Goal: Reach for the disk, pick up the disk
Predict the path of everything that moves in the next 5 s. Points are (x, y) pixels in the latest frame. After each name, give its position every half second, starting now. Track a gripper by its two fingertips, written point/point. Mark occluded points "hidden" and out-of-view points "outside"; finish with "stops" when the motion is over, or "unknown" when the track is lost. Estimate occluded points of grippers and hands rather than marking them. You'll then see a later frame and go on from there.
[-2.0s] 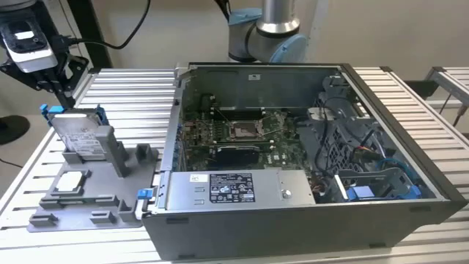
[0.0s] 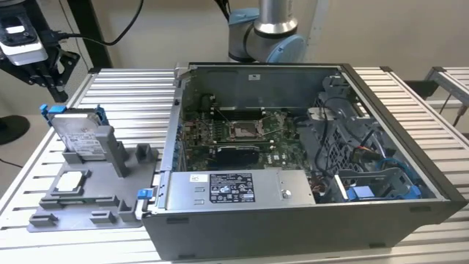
gripper: (63, 101)/(63, 101) (56, 101)/(56, 101) stops

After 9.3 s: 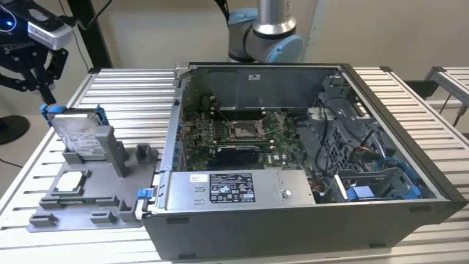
gripper: (51, 103)/(51, 103) (51, 104)/(51, 104) (51, 104)/(51, 104) (51, 105)/(51, 105) (51, 105)/(51, 105) (52, 105)/(52, 105) (52, 105)/(52, 105) (54, 106)/(54, 106) (55, 106)/(55, 106) (64, 87)/(37, 115) (64, 87)/(37, 115)

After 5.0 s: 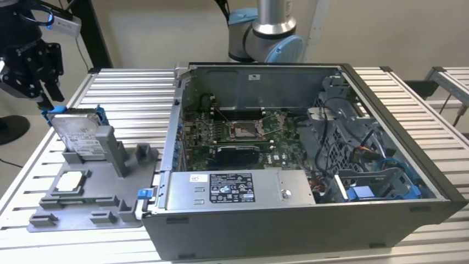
gripper: (64, 87)/(37, 115) (64, 88)/(37, 115) (64, 88)/(37, 116) (66, 91)/(40, 119) (69, 93)/(44, 120) (72, 95)/(48, 122) (72, 98)/(51, 126) (73, 103)/(52, 131) (74, 107)/(54, 135) (76, 110)/(57, 138) (77, 113)/(59, 141)

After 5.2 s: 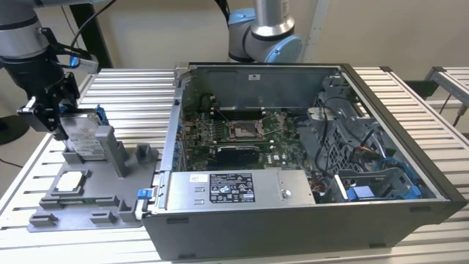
hard disk in blue caddy: (82, 133) (82, 133) (82, 133) (82, 133) (82, 133) (82, 134) (82, 134) (82, 134) (82, 132) (80, 128) (79, 124)
gripper: (78, 114)/(60, 142) (79, 117)/(63, 145) (80, 119)/(64, 147) (80, 119)/(64, 147) (75, 137)/(75, 137) (75, 137)/(75, 137) (75, 137)/(75, 137) (75, 137)/(75, 137) (74, 135)/(74, 135) (70, 129)/(70, 129) (68, 125)/(68, 125)

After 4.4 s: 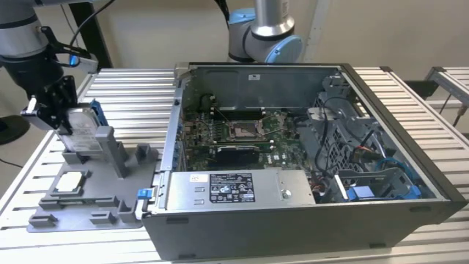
hard disk in blue caddy: (81, 128) (80, 125) (78, 122) (77, 119) (75, 114) (74, 111) (73, 109) (73, 108) (73, 107) stops
gripper: (71, 130)/(71, 130) (68, 126)/(68, 126) (66, 122)/(66, 122) (64, 119)/(64, 119) (61, 115)/(61, 115) (60, 112)/(60, 112) (59, 110)/(59, 110) (58, 109)/(58, 109) (58, 108)/(58, 108) stops

